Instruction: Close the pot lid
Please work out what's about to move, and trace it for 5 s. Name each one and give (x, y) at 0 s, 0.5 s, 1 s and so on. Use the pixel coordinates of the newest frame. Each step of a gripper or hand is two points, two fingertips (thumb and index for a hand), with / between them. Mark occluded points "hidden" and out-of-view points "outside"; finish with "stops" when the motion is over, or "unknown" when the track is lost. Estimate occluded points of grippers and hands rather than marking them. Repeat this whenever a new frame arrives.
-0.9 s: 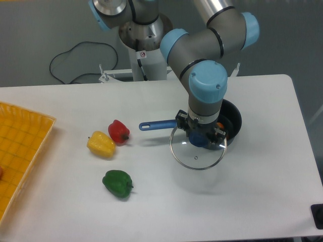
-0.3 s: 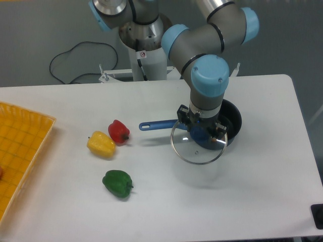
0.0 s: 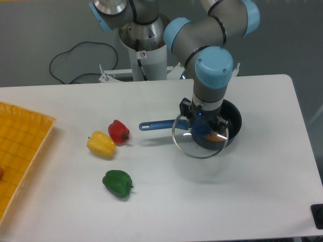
glass pot lid with blue knob: (200, 135) (205, 128) (211, 121) (214, 119) (215, 119) stops
gripper: (206, 131)/(197, 126) (211, 125)/(202, 121) (218, 119)/(209, 114) (220, 116)/(212, 110) (222, 114)/(214, 109) (224, 114)/(216, 109) (224, 116)/(216, 111) stops

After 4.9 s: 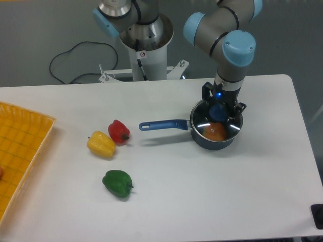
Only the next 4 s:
green bell pepper: (118, 184) (118, 184) (118, 184) (118, 184) (118, 184) (118, 184) (118, 184) (118, 185) (137, 204)
hand on the right: outside outside outside outside outside outside (78, 212)/(88, 197) (100, 189)/(109, 177) (123, 203)/(134, 186)
gripper: (223, 117)/(215, 112) (223, 117)/(215, 112) (224, 118)/(214, 111) (225, 118)/(214, 111) (228, 119)/(211, 108) (231, 120)/(209, 106) (232, 118)/(210, 103) (238, 107)/(214, 93) (249, 94)/(223, 80)

